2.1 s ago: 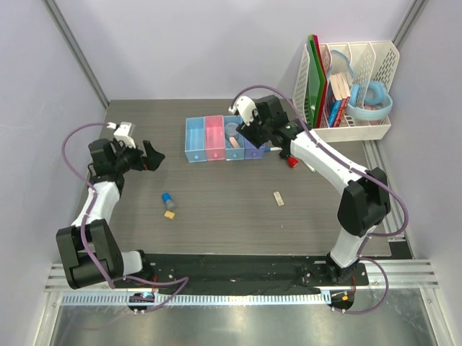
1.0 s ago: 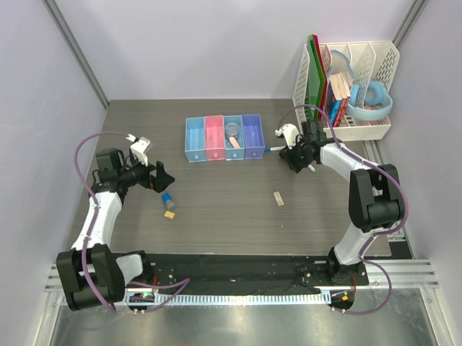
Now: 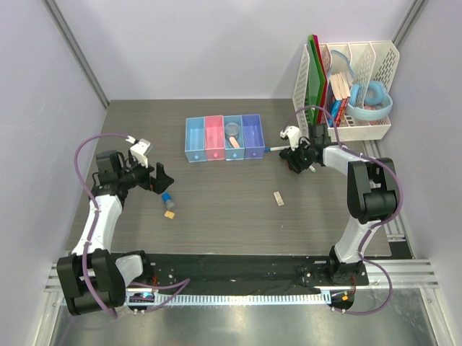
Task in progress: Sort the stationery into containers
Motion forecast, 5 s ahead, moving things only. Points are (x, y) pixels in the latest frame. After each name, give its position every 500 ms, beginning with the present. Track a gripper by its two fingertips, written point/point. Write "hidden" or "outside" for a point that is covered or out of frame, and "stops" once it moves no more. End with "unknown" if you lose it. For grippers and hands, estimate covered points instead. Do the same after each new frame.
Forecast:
red stamp with black knob: (289, 159) (290, 157) (292, 155) (292, 151) (252, 170) (236, 174) stops
robot's left gripper: (155, 169)/(173, 179) (155, 170)/(173, 180) (155, 171)/(174, 181) (159, 171)/(176, 182) (186, 149)/(199, 167) (208, 151)/(217, 168) (219, 157)/(228, 174) (218, 157)/(228, 173) (218, 157)/(228, 174) (217, 150)/(227, 169) (214, 147)/(227, 165)
robot's right gripper: (291, 168)/(298, 160) (292, 165)/(297, 160) (292, 165)/(298, 160) (295, 160)/(301, 154) (260, 178)/(263, 169) (244, 181)/(247, 171) (240, 182)/(243, 172) (242, 177)/(245, 167) (242, 177)/(245, 167) (242, 179)/(244, 169) (240, 180)/(243, 170)

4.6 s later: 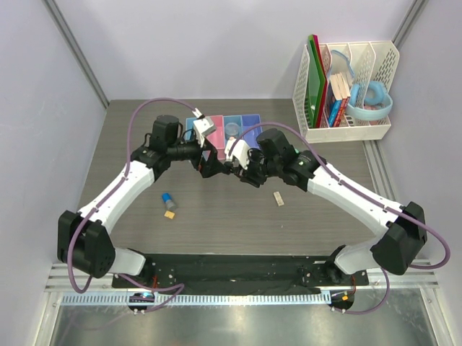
red stamp with black knob: (234, 172) (233, 173) (232, 174) (233, 174) (233, 172) (239, 143) hidden hidden hidden hidden hidden
robot's left gripper: (216, 149)/(227, 168) (214, 147)/(227, 164) (214, 147)/(227, 165) (215, 148)/(228, 166) (211, 146)/(225, 163) (182, 132)/(203, 144) (174, 148)/(194, 160) (173, 156)/(191, 170) (173, 156)/(191, 170) (174, 158)/(192, 172) (175, 159)/(193, 173)
robot's right gripper: (241, 179)/(244, 169) (240, 180)/(243, 170) (239, 181)/(242, 171) (238, 179)/(241, 169) (238, 177)/(241, 167) (240, 159)/(244, 150) (250, 118)/(256, 110) (254, 121)/(259, 114) (253, 131)/(258, 124) (253, 136)/(258, 129) (252, 135)/(258, 123)

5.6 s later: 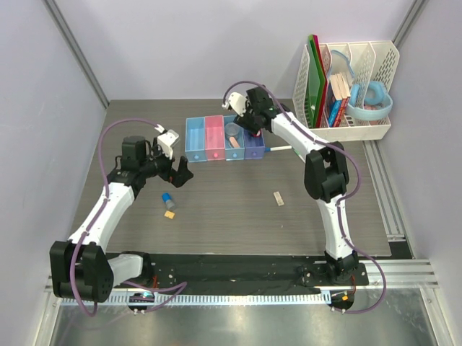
robot's left gripper: (176, 160)/(193, 174) (175, 165)/(192, 178) (161, 184)/(176, 195) (163, 195)/(173, 207) (163, 193)/(173, 205) (162, 193)/(172, 204) (164, 193)/(171, 202) (175, 177)/(182, 187) (198, 156)/(205, 167) (224, 134)/(231, 145) (242, 133)/(247, 145)
robot's right gripper: (251, 128)/(257, 115) (252, 121)/(260, 107) (259, 136)/(268, 122) (258, 154)/(267, 141) (258, 152)/(267, 138) (255, 153)/(265, 140) (254, 154)/(263, 141) (254, 154)/(263, 140) (263, 146)/(274, 134) (288, 148)/(300, 138) (296, 155)/(309, 145)

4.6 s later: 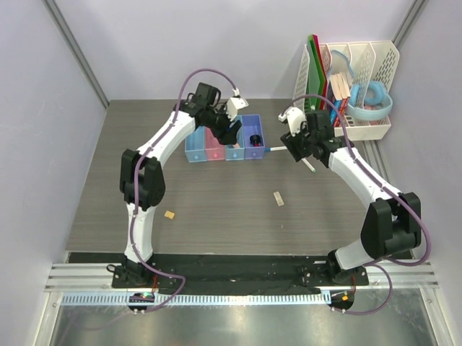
blue and grey stamp: hidden (247, 125) (250, 125) (252, 129) (253, 130) (250, 136) (248, 140) stops
robot's left gripper: (231, 131)/(237, 143) (244, 130)/(250, 141) (249, 126)/(255, 138) (250, 129)/(259, 144) (246, 122)/(257, 139) (198, 107)/(217, 126) (170, 163)/(187, 180) (168, 172)/(183, 191) (163, 185)/(175, 205) (163, 198)/(172, 219) (164, 212)/(170, 232)
robot's right gripper: (292, 152)/(305, 142) (297, 156)/(310, 146) (298, 157)/(311, 147) (300, 157)/(313, 147) (298, 158)/(310, 148) (283, 172)/(294, 163) (271, 187)/(280, 177) (275, 198)/(284, 188) (275, 198)/(278, 194) (272, 181)/(273, 180) (266, 166)/(270, 162)

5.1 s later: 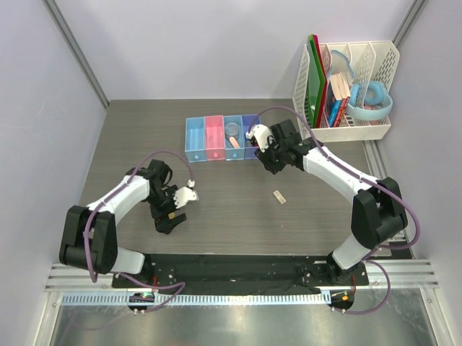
small yellow eraser: (170, 215) (170, 215) hidden hidden hidden hidden hidden hidden hidden (177, 192) (192, 159)
robot's left gripper: (165, 213)/(169, 233) (167, 205)/(173, 226) (168, 204)/(173, 221) (168, 203)/(173, 221) (168, 204)/(173, 220) (170, 208)/(172, 214) (168, 198)/(173, 215) (168, 200)/(171, 215) (164, 205)/(165, 214) (165, 209)/(165, 210) (188, 160)/(189, 161)
robot's right gripper: (266, 168)/(270, 163) (273, 182)/(277, 176) (277, 195)/(280, 191) (274, 198)/(281, 189) (275, 198)/(280, 192) (276, 199)/(279, 195) (276, 198)/(279, 195) (276, 198)/(279, 195) (276, 198)/(279, 195) (276, 198)/(279, 195) (269, 173)/(272, 169)

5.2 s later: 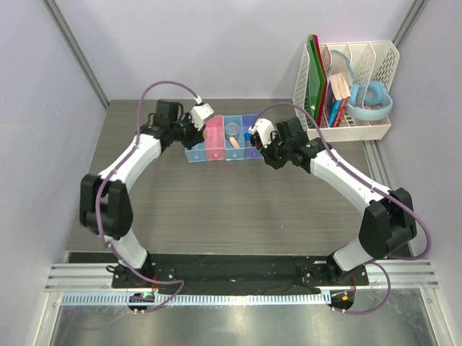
small yellow eraser: (203, 134) hidden hidden hidden hidden (209, 127) (209, 127) hidden hidden (209, 127) (209, 127)
robot's left gripper: (203, 138)/(204, 140) (223, 125)/(224, 126) (211, 123)/(218, 129) (195, 119)/(212, 131) (157, 118)/(182, 130) (124, 158)/(150, 168) (122, 162)/(149, 172) (127, 164)/(154, 173) (148, 153)/(172, 163) (183, 135)/(204, 147) (183, 141)/(204, 154)
robot's right gripper: (266, 161)/(269, 158) (266, 157)/(269, 153) (264, 151)/(267, 147) (257, 140)/(260, 137) (244, 129)/(247, 125) (221, 120)/(224, 117) (216, 131)/(219, 128) (209, 144)/(215, 134) (237, 130)/(249, 116) (268, 134)/(281, 125) (286, 141)/(295, 127)

